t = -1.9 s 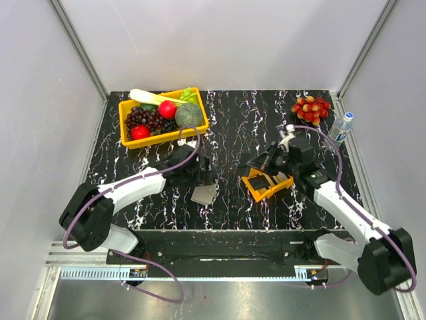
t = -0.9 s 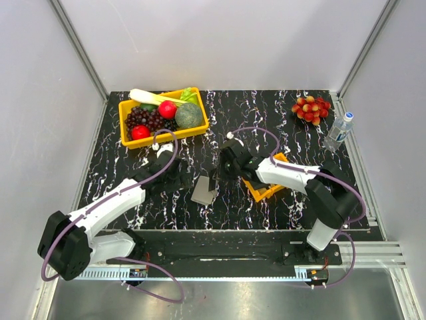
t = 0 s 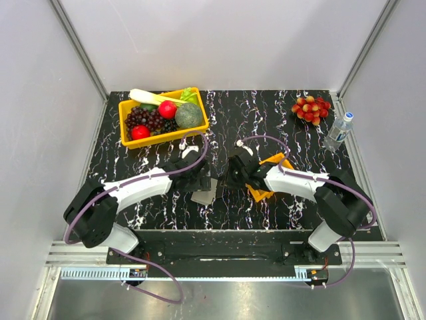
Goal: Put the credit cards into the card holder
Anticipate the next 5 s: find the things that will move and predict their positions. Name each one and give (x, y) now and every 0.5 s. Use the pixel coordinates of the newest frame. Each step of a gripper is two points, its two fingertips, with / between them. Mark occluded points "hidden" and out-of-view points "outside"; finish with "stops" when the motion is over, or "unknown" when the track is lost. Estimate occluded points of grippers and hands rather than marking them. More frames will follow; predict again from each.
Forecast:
grey card holder: (205, 191) (205, 191) (203, 190) (199, 189) (192, 190) (187, 191) (185, 191) (182, 191) stops
black credit card: (220, 187) (222, 189) (217, 186) (207, 180) (197, 181) (191, 183) (188, 184) (187, 184) (185, 184) (193, 183) (195, 181)
left gripper: (210, 181)/(207, 191) (203, 180)/(202, 191) (207, 186)/(198, 191) (198, 179)/(190, 185) (190, 175)/(183, 181) (186, 177)/(180, 183) (183, 178)/(177, 183) (181, 180)/(175, 184) (181, 178)/(175, 183) (182, 185)/(173, 190) (183, 186)/(173, 192)
right gripper: (222, 181)/(222, 185) (223, 184)/(224, 187) (217, 183)/(218, 186) (208, 176)/(209, 179) (197, 176)/(199, 179) (191, 178)/(193, 181) (188, 178)/(190, 181) (187, 178)/(189, 181) (186, 178)/(187, 181) (194, 177)/(196, 180) (196, 175)/(198, 178)

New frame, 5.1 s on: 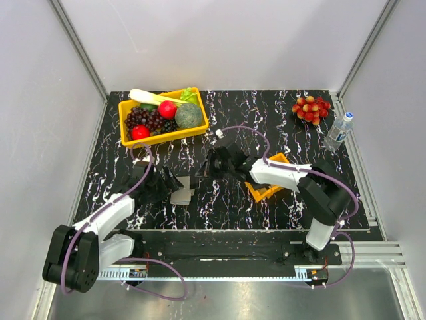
grey card holder: (182, 191) (182, 191) (183, 190) (190, 187) (206, 185) (208, 185) (203, 185) (196, 186) (188, 187) stops
black credit card: (195, 180) (196, 182) (200, 187) (203, 185) (216, 180) (216, 181) (210, 181) (203, 181) (195, 180) (196, 179) (203, 183)
left gripper: (183, 186)/(173, 192) (183, 186)/(173, 192) (187, 185)/(177, 190) (195, 183)/(184, 188) (210, 183)/(199, 187) (212, 180)/(201, 185) (206, 180)/(196, 185) (198, 181)/(189, 187) (189, 181)/(183, 189) stops
right gripper: (196, 174)/(197, 177) (196, 176)/(198, 179) (202, 182)/(203, 185) (204, 181)/(205, 184) (216, 178)/(217, 181) (216, 176)/(217, 180) (210, 176)/(212, 179) (203, 176)/(205, 179) (196, 175)/(197, 179) (197, 173)/(198, 176) (204, 177)/(206, 181)

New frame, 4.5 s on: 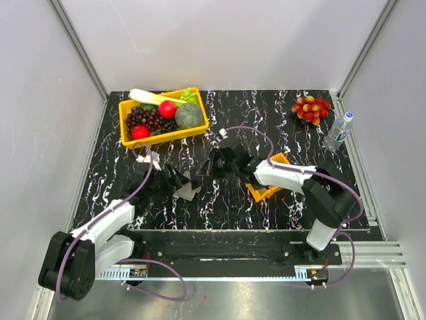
grey card holder: (188, 187) (190, 187) (192, 188) (198, 188) (203, 189) (207, 189) stops
black credit card: (196, 179) (204, 183) (212, 187) (216, 187) (220, 186) (223, 186) (223, 186) (221, 186) (222, 186) (218, 185) (212, 181)
left gripper: (189, 180)/(179, 188) (191, 181)/(181, 188) (192, 183)/(182, 187) (193, 187)/(187, 191) (193, 191)/(192, 195) (193, 193)/(195, 197) (194, 192)/(196, 196) stops
right gripper: (197, 173)/(198, 176) (205, 178)/(206, 181) (213, 183)/(214, 186) (217, 182)/(218, 185) (221, 181)/(222, 184) (224, 181)/(225, 184) (223, 182)/(225, 185) (222, 181)/(223, 184) (223, 182)/(224, 185) (218, 180)/(219, 184) (212, 176)/(213, 179)

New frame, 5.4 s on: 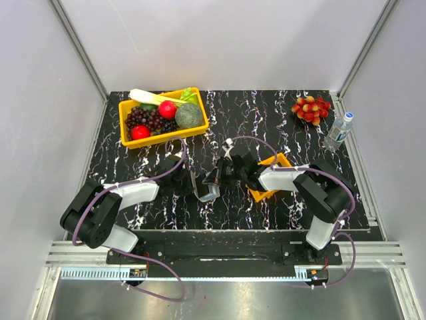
grey card holder: (206, 188) (204, 188) (202, 189) (197, 190) (192, 191) (192, 191) (192, 189) (191, 186) (186, 187) stops
black credit card: (202, 185) (205, 184) (207, 183) (200, 185) (193, 187) (190, 188) (192, 187) (188, 187) (188, 187) (188, 187) (192, 186)
left gripper: (194, 189)/(196, 193) (186, 190)/(187, 195) (179, 191)/(179, 195) (179, 190)/(180, 195) (178, 189)/(181, 194) (180, 187)/(182, 193) (179, 186)/(180, 192) (182, 181)/(180, 187) (179, 183)/(172, 190) (178, 188)/(170, 193) (177, 189)/(171, 194)
right gripper: (203, 181)/(204, 184) (206, 182)/(208, 185) (207, 182)/(209, 185) (200, 183)/(202, 186) (192, 184)/(194, 187) (188, 186)/(190, 189) (192, 186)/(194, 189) (188, 185)/(190, 187) (187, 184)/(189, 187) (187, 184)/(189, 187) (192, 182)/(194, 185)

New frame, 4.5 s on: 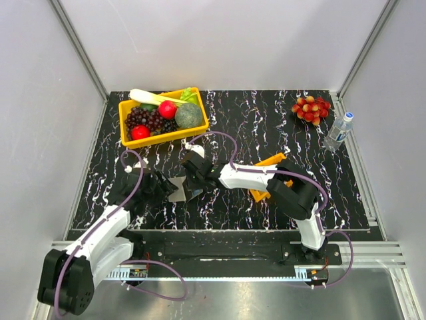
grey card holder: (185, 188) (187, 188) (189, 188) (190, 189) (190, 189) (190, 190) stops
black credit card: (188, 187) (192, 186) (197, 185) (203, 183) (205, 182) (202, 183) (201, 183) (202, 180) (194, 180) (189, 183) (189, 185)
right gripper: (187, 184)/(189, 187) (192, 182)/(194, 185) (197, 181)/(199, 184) (205, 178)/(207, 181) (209, 176)/(211, 179) (205, 177)/(207, 181) (203, 177)/(205, 181) (204, 174)/(206, 177) (196, 176)/(198, 179) (189, 180)/(192, 183) (188, 182)/(191, 185)

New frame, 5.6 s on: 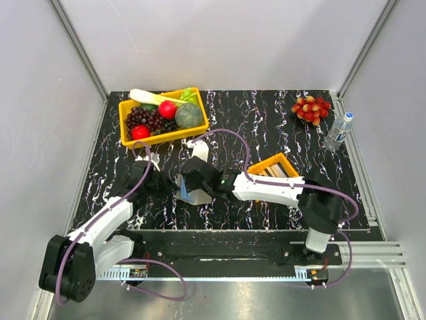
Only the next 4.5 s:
black credit card: (188, 184) (189, 185) (197, 187) (204, 189) (202, 191) (200, 190) stops
right gripper: (186, 181)/(189, 184) (187, 181)/(190, 185) (196, 183)/(198, 186) (205, 185)/(207, 188) (204, 186)/(206, 189) (201, 185)/(203, 188) (200, 185)/(202, 187) (199, 185)/(201, 188) (196, 185)/(200, 189) (195, 186)/(202, 191)

